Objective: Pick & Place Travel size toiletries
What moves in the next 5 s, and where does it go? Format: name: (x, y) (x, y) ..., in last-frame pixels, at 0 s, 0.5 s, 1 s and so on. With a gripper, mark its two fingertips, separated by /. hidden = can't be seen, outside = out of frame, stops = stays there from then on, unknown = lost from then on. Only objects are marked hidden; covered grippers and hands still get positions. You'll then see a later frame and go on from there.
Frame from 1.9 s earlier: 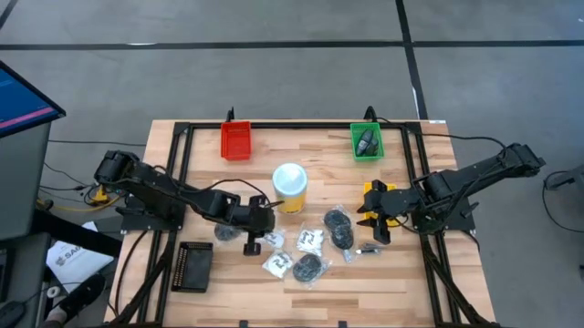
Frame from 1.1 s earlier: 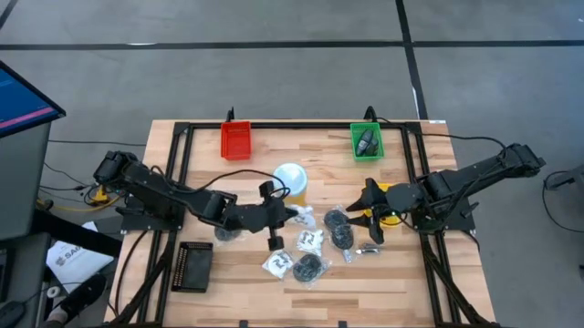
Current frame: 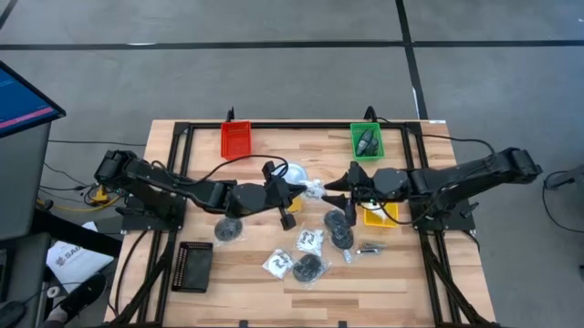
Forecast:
white toiletry packet: (313, 190) (313, 190) (316, 191) (333, 191) (362, 193) (379, 194) (384, 196) (382, 200) stops
robot's left gripper: (307, 187)/(307, 187) (307, 187)/(307, 187) (307, 187)/(308, 190) (306, 194)/(308, 201) (306, 199)/(308, 206) (308, 206)/(309, 213) (308, 212)/(309, 220) (306, 222)/(306, 230) (305, 225)/(305, 232) (302, 225)/(302, 232) (297, 232)/(298, 239)
robot's right gripper: (320, 198)/(322, 188) (318, 195)/(319, 194) (323, 193)/(323, 193) (342, 194)/(342, 194) (371, 194)/(371, 194) (387, 195)/(387, 195) (391, 200)/(391, 200) (388, 204)/(388, 204) (387, 207)/(387, 206) (384, 209)/(388, 203) (380, 211)/(386, 200)

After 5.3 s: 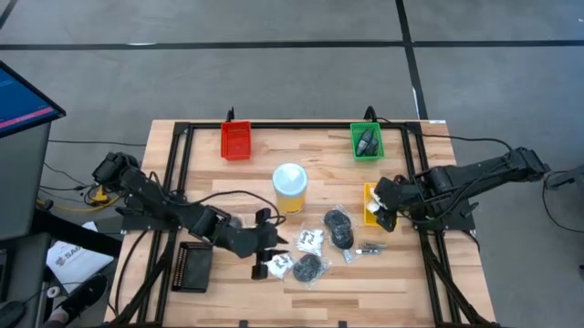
white toiletry packet: (278, 263) (278, 263) (278, 263) (279, 263) (280, 264) (279, 264) (279, 262) (283, 246) (291, 221) (301, 211) (310, 203)
robot's left gripper: (288, 244)/(288, 251) (277, 250)/(276, 257) (277, 244)/(277, 255) (279, 244)/(280, 255) (281, 248)/(282, 259) (281, 256)/(281, 257) (284, 253)/(284, 253) (286, 233)/(286, 233) (287, 208)/(287, 208) (296, 195)/(296, 195) (307, 191)/(307, 191)
robot's right gripper: (373, 213)/(378, 202) (364, 222)/(366, 210) (361, 221)/(363, 209) (360, 220)/(363, 208) (360, 220)/(363, 208) (360, 220)/(363, 208) (360, 220)/(363, 208) (349, 223)/(351, 210) (334, 226)/(334, 214) (326, 221)/(326, 211) (324, 219)/(323, 207)

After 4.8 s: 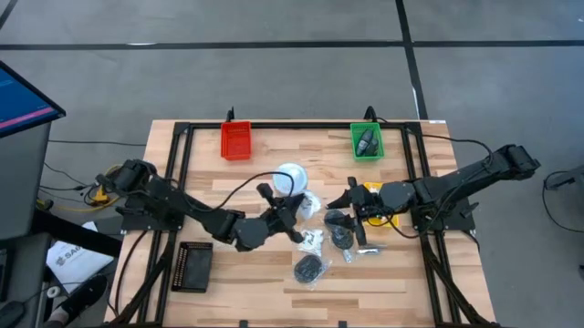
white toiletry packet: (308, 205) (311, 203) (311, 202) (312, 202) (319, 199) (348, 190) (370, 189) (379, 188) (386, 185) (387, 186) (383, 194)
robot's left gripper: (305, 192)/(305, 192) (307, 191)/(307, 191) (308, 192)/(308, 192) (306, 191)/(307, 192) (299, 196)/(302, 201) (299, 202)/(302, 207) (303, 208)/(306, 213) (304, 216)/(306, 221) (304, 217)/(306, 223) stops
robot's right gripper: (324, 220)/(324, 209) (322, 211)/(322, 199) (315, 203)/(315, 201) (316, 203)/(316, 202) (327, 198)/(327, 198) (355, 189)/(355, 189) (376, 187)/(376, 187) (387, 187)/(387, 187) (391, 181)/(391, 181) (394, 185)/(394, 185) (391, 195)/(391, 195)

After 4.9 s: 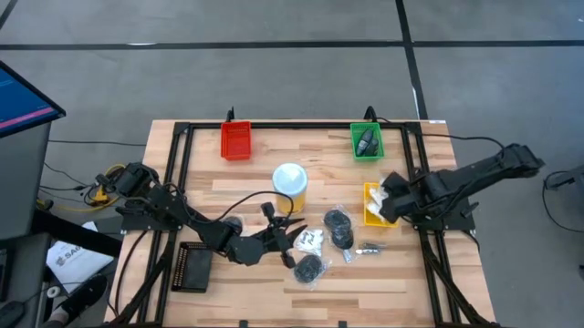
robot's left gripper: (305, 219)/(307, 224) (306, 221)/(308, 227) (306, 221)/(308, 227) (306, 221)/(308, 226) (306, 222)/(308, 227) (304, 234)/(305, 240) (301, 244)/(302, 250) stops
robot's right gripper: (391, 193)/(391, 193) (387, 198)/(387, 198) (384, 202)/(384, 202) (381, 204)/(384, 201) (371, 216)/(376, 206) (371, 246)/(373, 238) (372, 255)/(374, 248) (371, 258)/(374, 250) (372, 258)/(375, 247) (371, 259)/(373, 251) (371, 257)/(372, 254)

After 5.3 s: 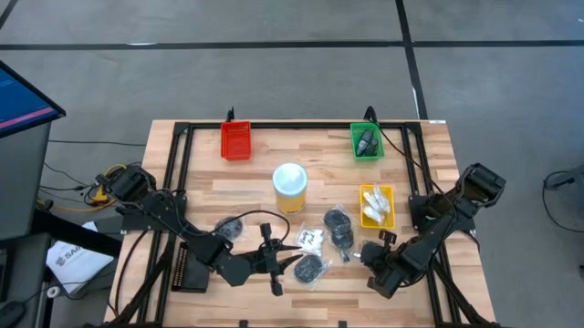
silver nail clipper: (365, 256) (361, 255) (343, 247) (325, 241) (312, 244) (306, 251) (304, 251) (303, 249) (296, 229) (271, 190) hidden
robot's left gripper: (302, 248)/(303, 254) (302, 248)/(303, 254) (303, 248)/(304, 254) (306, 241)/(307, 247) (311, 243)/(312, 251) (313, 248)/(313, 263) (314, 252)/(314, 256) (312, 250)/(313, 254) (299, 230)/(299, 234) (270, 172)/(271, 175) (255, 144)/(257, 145)
robot's right gripper: (370, 261)/(371, 259) (365, 258)/(365, 256) (345, 250)/(345, 247) (333, 243)/(334, 240) (321, 246)/(322, 243) (312, 250)/(312, 247) (310, 251)/(310, 248) (309, 253)/(310, 246) (310, 244)/(313, 230) stops

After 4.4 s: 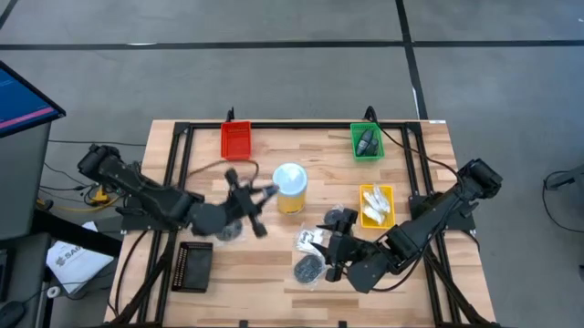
silver nail clipper: (271, 190) hidden hidden hidden hidden hidden hidden (235, 139) stops
robot's left gripper: (275, 184)/(276, 186) (257, 145)/(259, 147) (238, 138)/(240, 139) (230, 139)/(232, 140) (232, 137)/(234, 137) (234, 138)/(236, 139) (234, 138)/(237, 139) (231, 137)/(240, 139) (232, 133)/(241, 136) (257, 157)/(263, 165) (269, 192)/(272, 202)
robot's right gripper: (312, 242)/(316, 227) (310, 241)/(314, 228) (308, 239)/(311, 228) (306, 235)/(310, 225) (306, 234)/(309, 224) (306, 234)/(309, 224) (305, 232)/(309, 222) (305, 232)/(309, 222) (311, 230)/(314, 220) (339, 236)/(343, 227) (364, 244)/(366, 237)

